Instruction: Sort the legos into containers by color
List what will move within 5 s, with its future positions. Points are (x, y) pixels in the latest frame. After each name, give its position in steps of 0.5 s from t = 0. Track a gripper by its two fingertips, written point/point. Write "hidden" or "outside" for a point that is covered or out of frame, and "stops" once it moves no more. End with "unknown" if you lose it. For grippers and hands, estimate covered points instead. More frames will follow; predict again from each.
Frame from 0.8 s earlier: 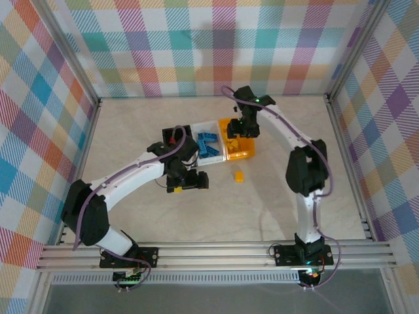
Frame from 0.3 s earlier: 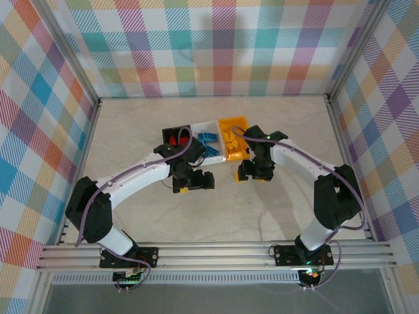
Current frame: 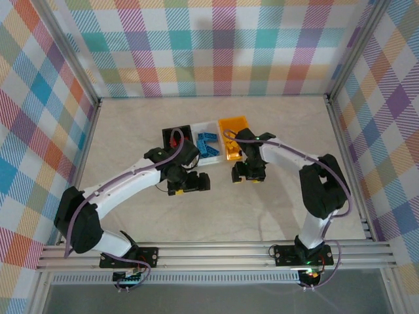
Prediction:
yellow lego brick: (239, 176) (239, 176) (240, 177) (245, 171) (241, 133) hidden hidden hidden (232, 133) stops
robot's left gripper: (183, 191)/(205, 188) (176, 195)/(197, 191) (174, 195)/(196, 190) (174, 195)/(196, 190) (171, 188)/(191, 181) (159, 189)/(177, 178) (160, 191)/(178, 179) (161, 188)/(180, 177) (161, 187)/(179, 176) (159, 189)/(177, 177) (140, 178)/(160, 165)
robot's right gripper: (238, 181)/(252, 181) (231, 175)/(244, 174) (235, 176)/(244, 175) (240, 170)/(247, 170) (236, 131)/(243, 131) (232, 129)/(239, 130) (235, 131)/(241, 131) (232, 126)/(239, 127) (229, 126)/(241, 128) (230, 129)/(251, 131) (251, 153)/(274, 149)

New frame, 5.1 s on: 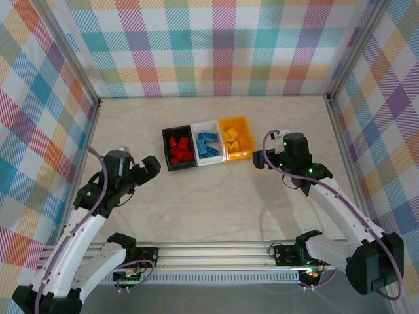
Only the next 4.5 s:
robot's left gripper: (134, 176)/(154, 163) (118, 179)/(140, 167) (113, 175)/(137, 163) (119, 169)/(143, 162) (122, 160)/(146, 156) (130, 156)/(152, 154) (135, 158)/(156, 157) stops
robot's right gripper: (257, 154)/(280, 149) (268, 154)/(290, 150) (272, 151)/(293, 149) (275, 152)/(296, 151) stops

